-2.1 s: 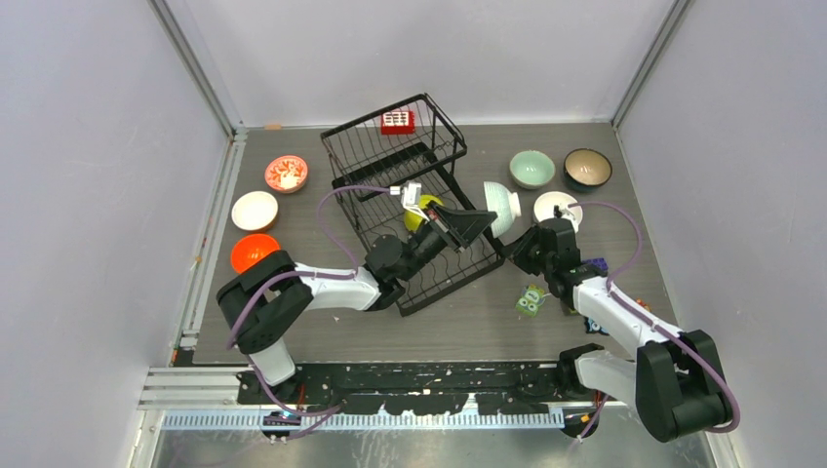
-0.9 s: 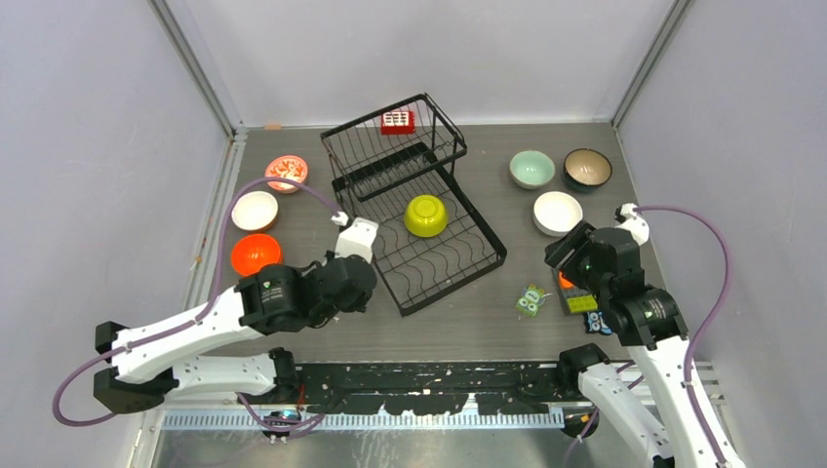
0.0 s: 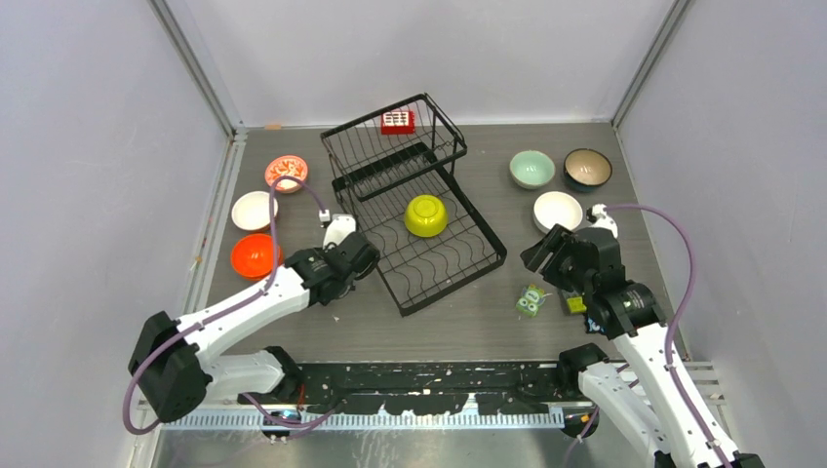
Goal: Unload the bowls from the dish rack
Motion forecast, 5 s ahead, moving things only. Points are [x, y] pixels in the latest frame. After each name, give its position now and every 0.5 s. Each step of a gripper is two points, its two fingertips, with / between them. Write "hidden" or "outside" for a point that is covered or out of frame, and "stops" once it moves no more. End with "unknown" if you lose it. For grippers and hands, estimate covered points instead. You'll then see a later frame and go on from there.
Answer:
robot's left gripper: [333, 278]/[334, 278] [332, 278]/[340, 278] [320, 274]/[348, 273] [350, 263]/[375, 260] [373, 252]/[394, 249] [367, 258]/[388, 253] [367, 263]/[388, 257] [365, 264]/[386, 258] stops
robot's right gripper: [523, 255]/[544, 267] [505, 255]/[526, 265] [502, 246]/[524, 254] [479, 236]/[501, 240] [445, 219]/[467, 229] [432, 205]/[458, 218] [431, 212]/[455, 231] [426, 213]/[447, 235] [429, 209]/[445, 232] [431, 212]/[442, 229] [436, 216]/[447, 233]

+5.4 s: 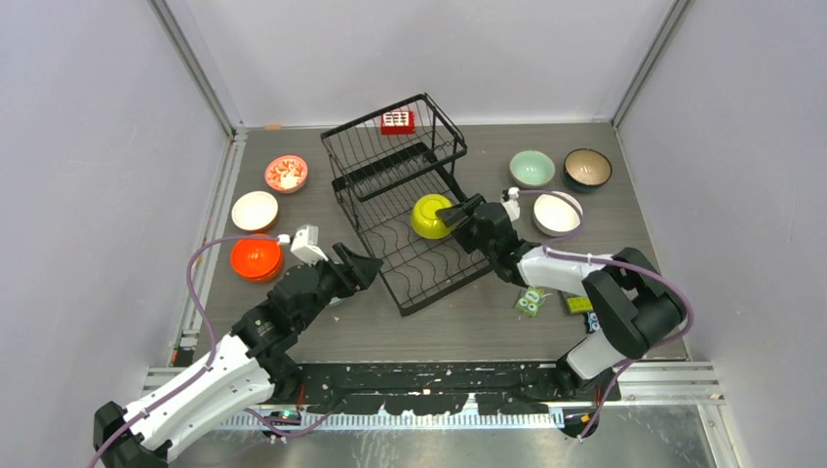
yellow-green bowl: [433, 216] [435, 247] [433, 271] [430, 287] [428, 289] [427, 291] [431, 292] [432, 282] [427, 251] [396, 216] [341, 269]
robot's left gripper: [360, 266]/[380, 260] [352, 266]/[375, 259] [336, 244]/[364, 238] [368, 263]/[401, 259] [377, 276]/[410, 264] [394, 298]/[416, 287] [405, 293]/[406, 292] [409, 283]/[410, 283] [406, 253]/[407, 252] [376, 218]/[377, 218] [310, 268]/[312, 268]
robot's right gripper: [439, 213]/[451, 229] [448, 236]/[472, 236] [437, 286]/[460, 262] [432, 302]/[439, 282] [432, 306]/[433, 289] [430, 307]/[430, 292] [429, 312]/[424, 299] [429, 313]/[425, 294] [417, 324]/[418, 296] [390, 335]/[415, 288] [477, 222]/[520, 212]

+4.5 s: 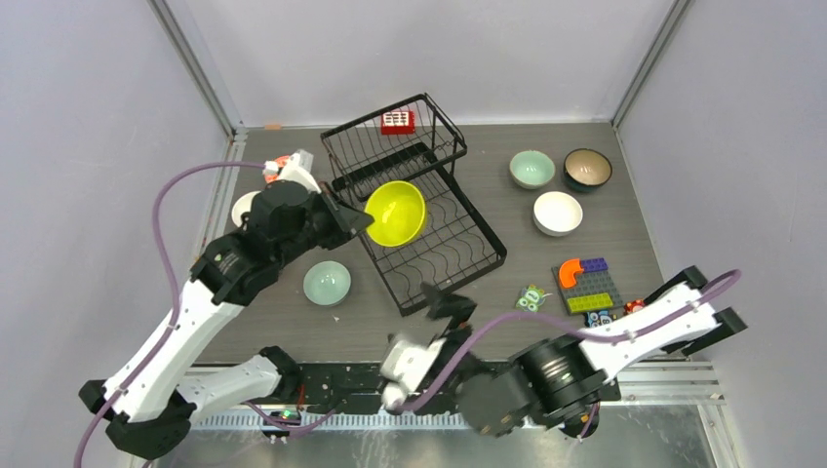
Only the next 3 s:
yellow-green bowl: [394, 213] [336, 274] [353, 310] [358, 313] [362, 317] [363, 322] [363, 326]
robot's left gripper: [369, 218]/[370, 218] [311, 274]/[313, 274] [328, 308]/[330, 307] [334, 312]/[336, 312] [340, 317]/[341, 316] [339, 323]/[340, 323] [334, 325]/[346, 321]
robot's right gripper: [392, 328]/[421, 279] [477, 225]/[520, 217] [474, 263]/[514, 260] [459, 270]/[499, 267] stops

